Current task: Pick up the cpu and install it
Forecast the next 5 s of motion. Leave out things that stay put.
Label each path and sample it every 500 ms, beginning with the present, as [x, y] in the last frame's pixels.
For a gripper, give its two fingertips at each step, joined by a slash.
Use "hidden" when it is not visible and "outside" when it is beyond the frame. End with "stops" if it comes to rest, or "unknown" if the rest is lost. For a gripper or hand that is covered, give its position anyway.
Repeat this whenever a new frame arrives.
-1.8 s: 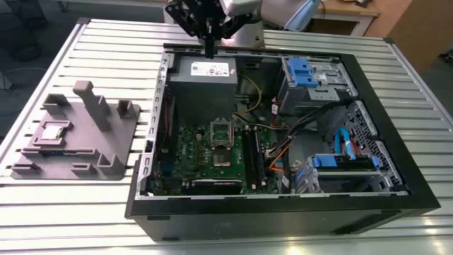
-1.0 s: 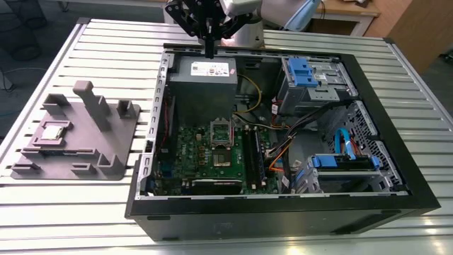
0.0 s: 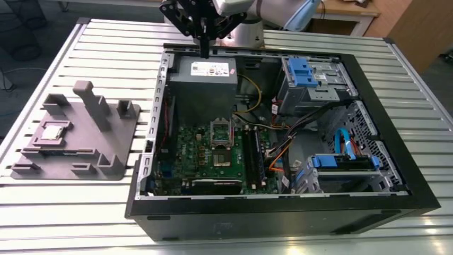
gripper: [205, 61]/[205, 61] [200, 61]/[200, 61] [196, 61]/[196, 61] [195, 61]/[195, 61] [195, 61]/[194, 61] [195, 61]/[194, 61] [193, 61]/[192, 61] [191, 61]/[190, 61] [188, 61]/[188, 61] [186, 61]/[185, 61] [183, 61]/[183, 61]

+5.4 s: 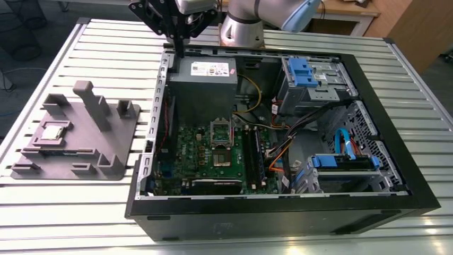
gripper: [181, 61]/[181, 61] [180, 61]/[180, 61] [180, 61]/[180, 61] [180, 61]/[179, 61] [177, 61]/[177, 61] [175, 61]/[174, 61] [171, 61]/[171, 61] [167, 61]/[167, 61] [162, 61]/[161, 61] [157, 61]/[157, 61] [157, 61]/[157, 61]

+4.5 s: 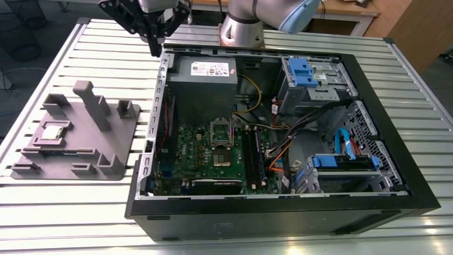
gripper: [157, 61]/[157, 61] [157, 61]/[157, 61] [156, 61]/[156, 61] [156, 61]/[156, 61] [154, 61]/[154, 61] [151, 61]/[150, 61] [147, 61]/[146, 61] [143, 61]/[142, 61] [139, 61]/[138, 61] [134, 61]/[134, 61] [130, 61]/[129, 61]

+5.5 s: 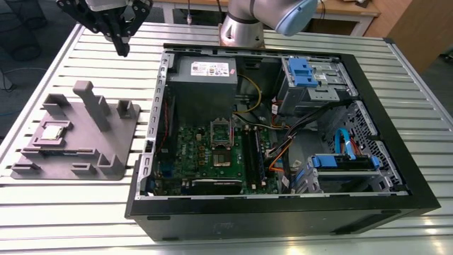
gripper: [125, 61]/[125, 61] [120, 61]/[120, 61] [116, 61]/[116, 61] [114, 61]/[114, 61] [113, 61]/[113, 61] [113, 61]/[113, 61] [113, 61]/[112, 61] [108, 62]/[107, 62] [102, 65]/[102, 65] [94, 67]/[94, 67] [86, 70]/[85, 70]

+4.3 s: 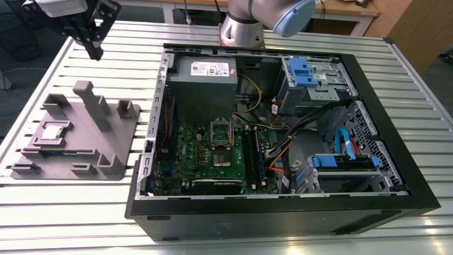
gripper: [98, 66]/[97, 66] [89, 69]/[89, 69] [75, 74]/[75, 74] [68, 77]/[68, 77] [60, 79]/[60, 79] [55, 83]/[55, 83] [53, 87]/[53, 87] [51, 91]/[50, 91] [48, 95]/[47, 95] [45, 100]/[45, 100] [43, 103]/[43, 103]

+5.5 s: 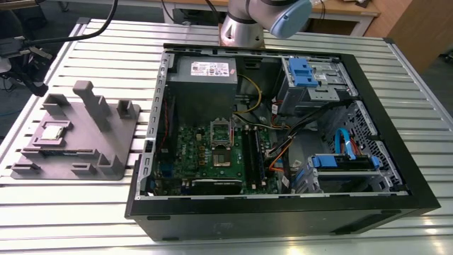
gripper: [44, 103]/[44, 103] [44, 104]/[44, 104] [43, 105]/[43, 105] [43, 105]/[42, 105] [43, 105]/[42, 105] [43, 106]/[42, 106] [42, 108]/[42, 108] [42, 110]/[42, 110] [41, 111]/[41, 111] [40, 114]/[40, 114] [40, 116]/[40, 116]

